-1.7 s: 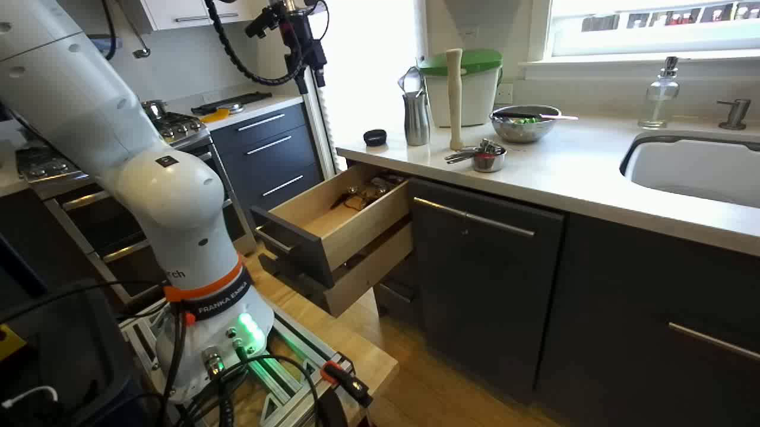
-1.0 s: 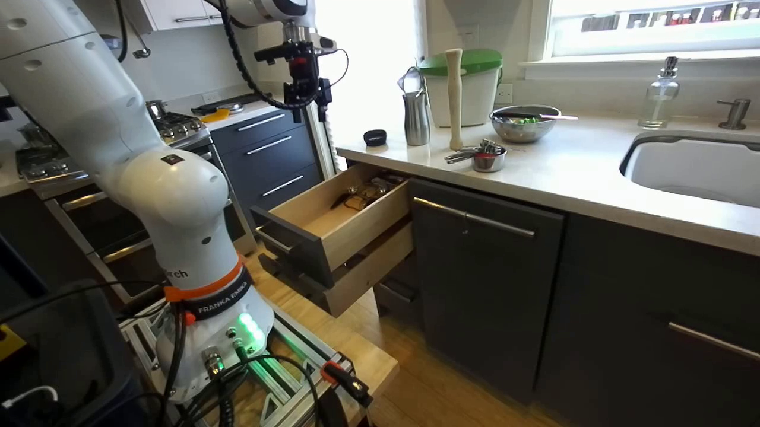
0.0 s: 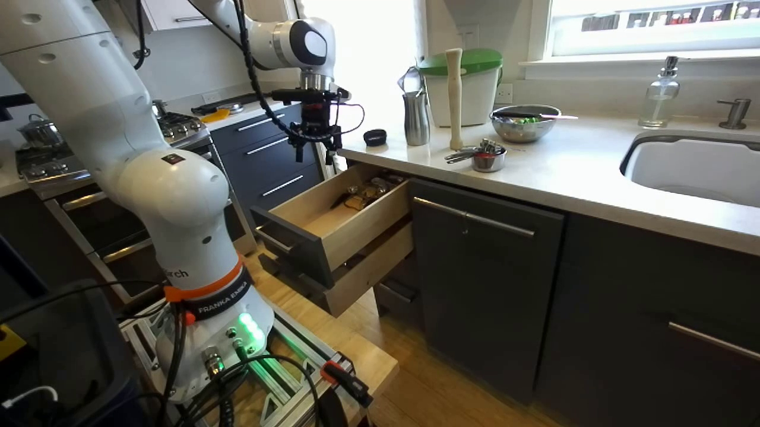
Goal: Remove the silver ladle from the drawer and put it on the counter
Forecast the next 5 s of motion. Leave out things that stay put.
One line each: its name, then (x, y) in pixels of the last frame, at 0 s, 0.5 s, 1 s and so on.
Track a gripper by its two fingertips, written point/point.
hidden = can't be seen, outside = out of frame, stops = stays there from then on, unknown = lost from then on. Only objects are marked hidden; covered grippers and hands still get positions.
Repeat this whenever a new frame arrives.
gripper: (329, 165)/(301, 163) (342, 162)/(311, 163) (348, 156)/(318, 158) (358, 161)/(331, 163) (356, 175)/(330, 178) (361, 175)/(335, 178) (366, 183)/(342, 185) (363, 189)/(347, 189) (362, 191)/(349, 192) (357, 189)/(355, 189) (355, 183)/(352, 183)

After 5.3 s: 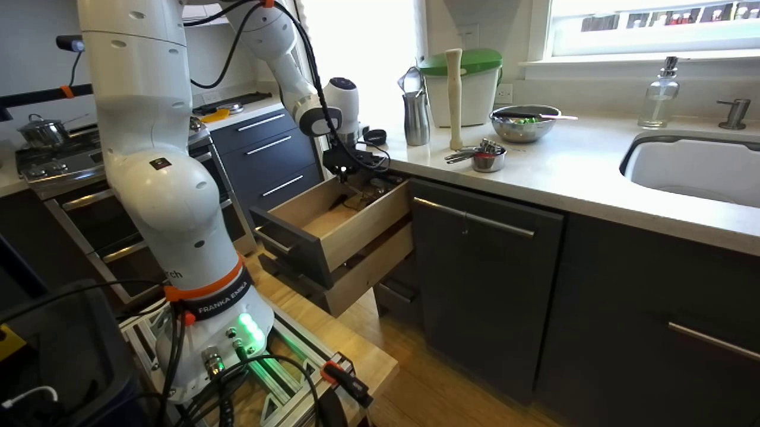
small silver ladle: (353, 187) (339, 180) (340, 172) (341, 164) (343, 158) (353, 146) (365, 141) (399, 110) (402, 112) (395, 125) (395, 134)
gripper: (345, 181)/(342, 181) (333, 178)/(329, 178) (332, 172)/(329, 173) (329, 158)/(326, 158) (325, 143)/(322, 143) (345, 136)/(342, 136) (355, 133)/(352, 133) (401, 97)/(398, 99) (396, 96)/(393, 98) (390, 134)/(387, 136) (388, 131)/(385, 132)

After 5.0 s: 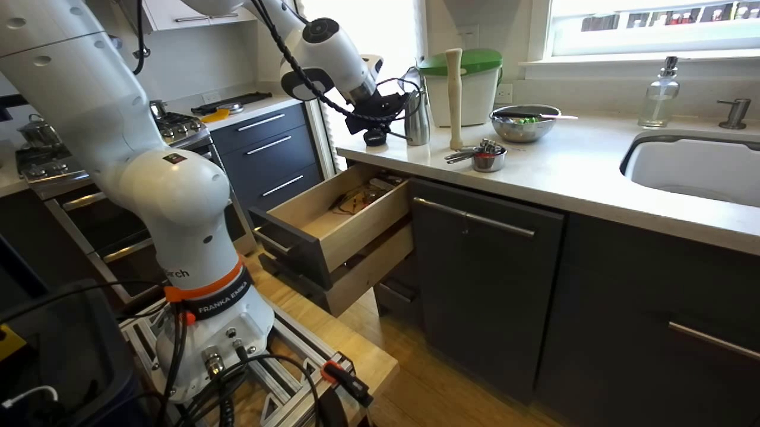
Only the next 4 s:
small silver ladle: (395, 134) (398, 134) (407, 136) (412, 139) (414, 147) stops
gripper: (388, 131)/(385, 132) (388, 133)/(385, 134) (397, 136)/(394, 138) (403, 138)/(400, 140) (407, 146)/(404, 148) (410, 146)/(404, 150) (417, 139)/(397, 151) (413, 135)/(388, 147) (381, 128)/(354, 138)

